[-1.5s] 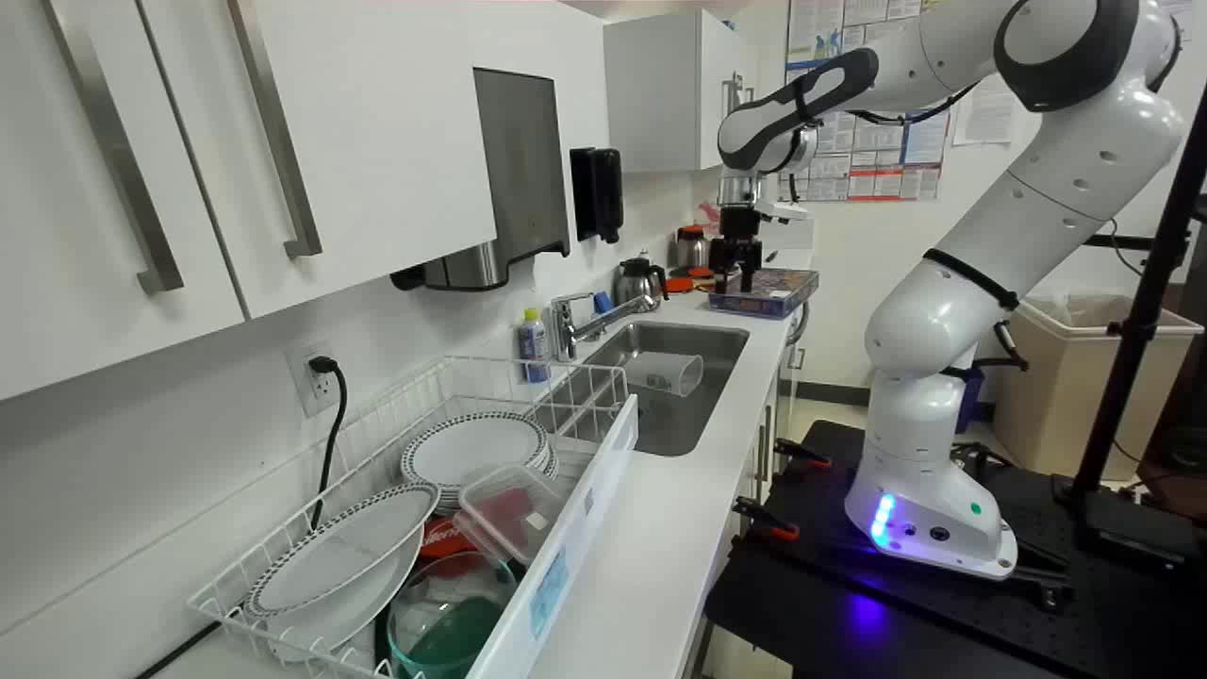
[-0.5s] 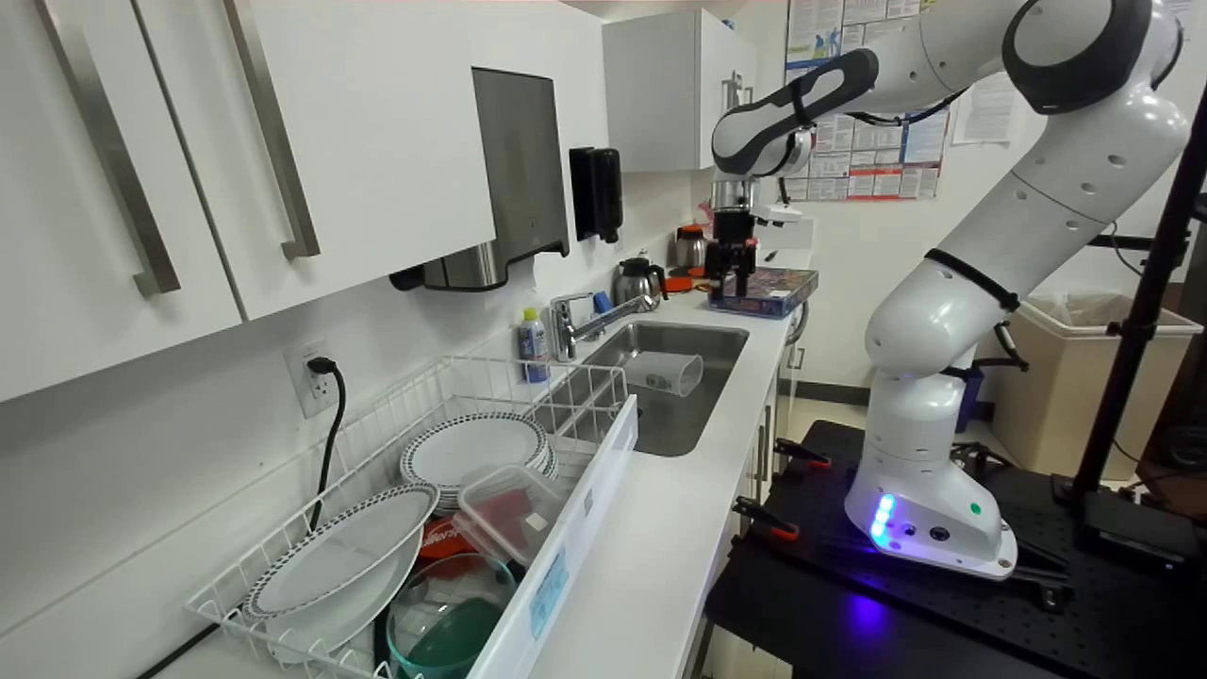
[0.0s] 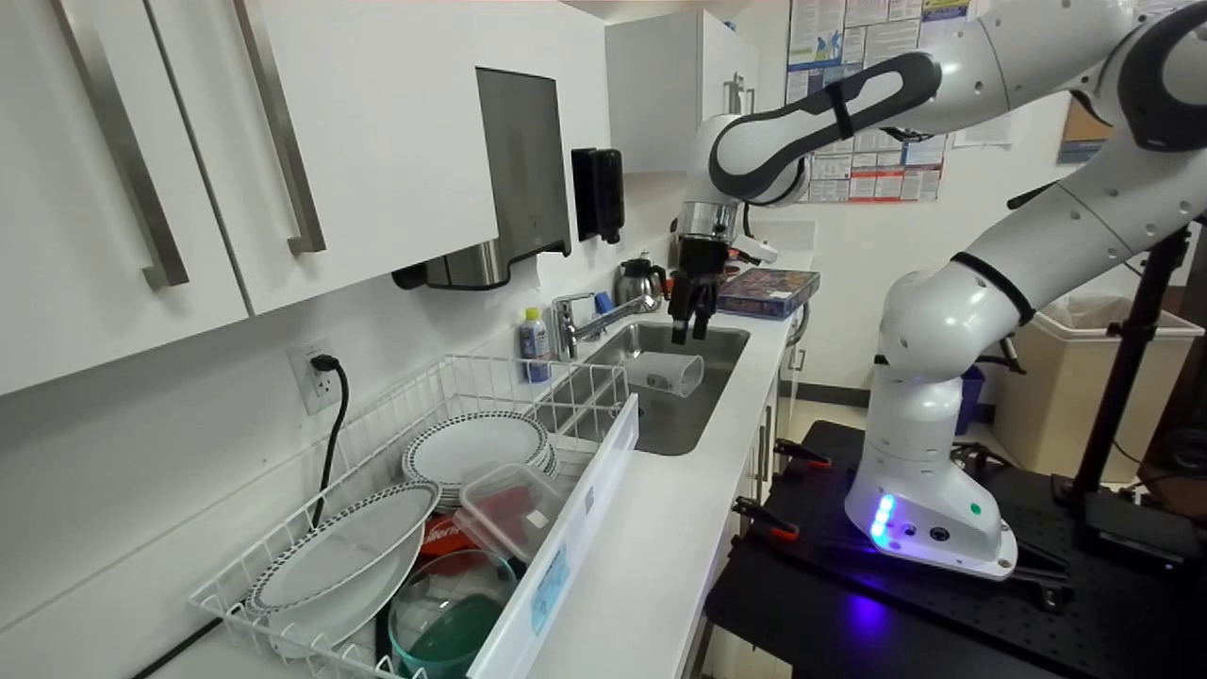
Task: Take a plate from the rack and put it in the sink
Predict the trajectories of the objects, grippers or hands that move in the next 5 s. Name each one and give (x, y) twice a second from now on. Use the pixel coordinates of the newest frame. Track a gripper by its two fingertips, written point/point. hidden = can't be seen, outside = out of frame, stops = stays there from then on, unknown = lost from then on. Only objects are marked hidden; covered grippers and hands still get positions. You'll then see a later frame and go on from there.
gripper: (696, 339)/(678, 343) (661, 350)/(638, 353) (644, 369)/(615, 365) (579, 423)/(532, 408) (571, 430)/(519, 410) (543, 443)/(487, 407) (509, 459)/(460, 417) (507, 470)/(458, 430) (463, 506)/(414, 466) (424, 530)/(376, 487) (404, 553)/(358, 513)

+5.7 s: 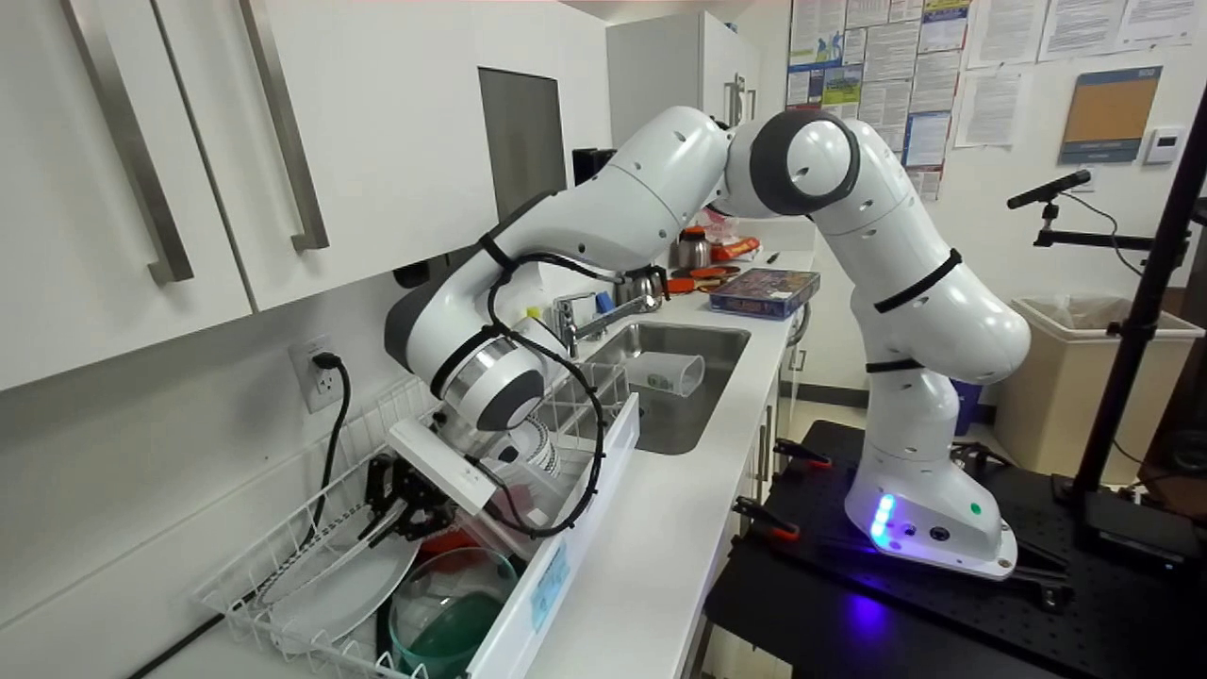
white plate with black patterned rim: (332, 551) (316, 522) (326, 468) (364, 432) (414, 417) (470, 401) (524, 384) (514, 384) (544, 345) (585, 318) (615, 315)
gripper: (377, 543)/(368, 536) (366, 516)/(360, 511) (362, 452)/(356, 446) (404, 431)/(398, 426) (449, 422)/(444, 417) (513, 399)/(509, 393) (556, 386)/(552, 381) (547, 392)/(543, 386) (566, 349)/(563, 343) (607, 317)/(605, 312) (636, 318)/(636, 314)

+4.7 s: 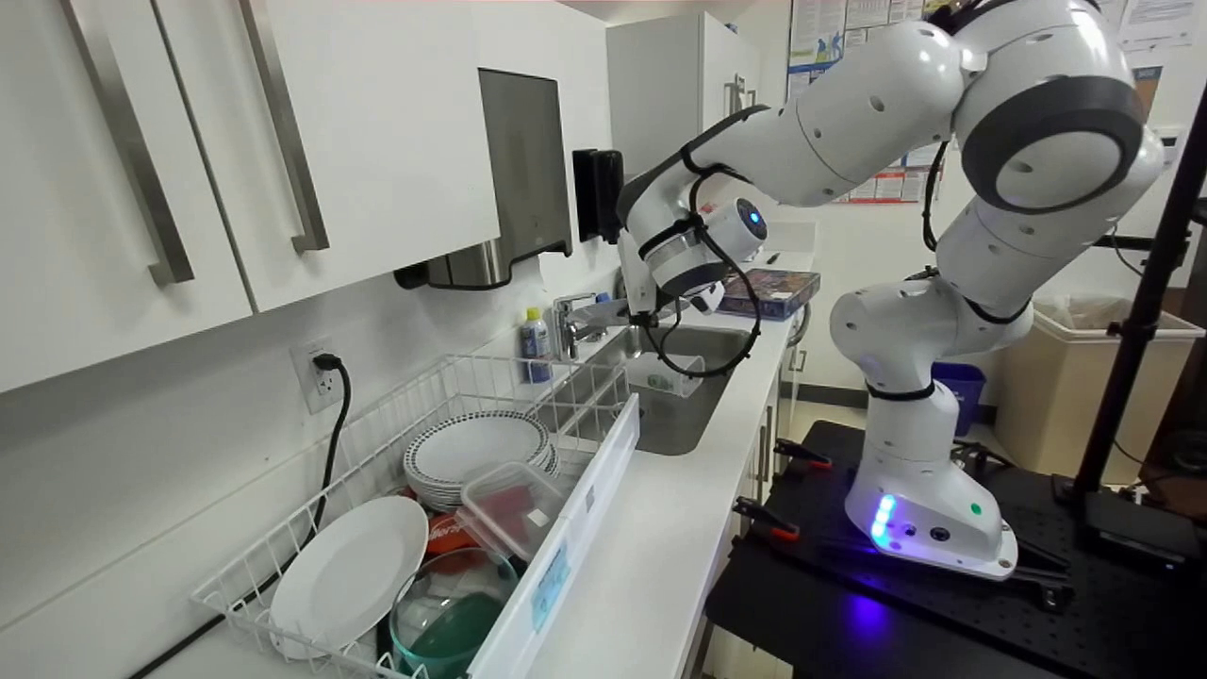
white plate with black patterned rim: (603, 313) (624, 319) (617, 347) (604, 380) (596, 401) (604, 408) (617, 410) (630, 413) stops
gripper: (623, 315)/(622, 310) (641, 323)/(640, 319) (640, 336)/(639, 331) (638, 350)/(638, 346) (628, 374)/(628, 370) (620, 393)/(620, 389) (614, 404)/(613, 400) (613, 413)/(611, 393) (618, 415)/(611, 383) (614, 396)/(601, 366) (636, 382)/(609, 356)

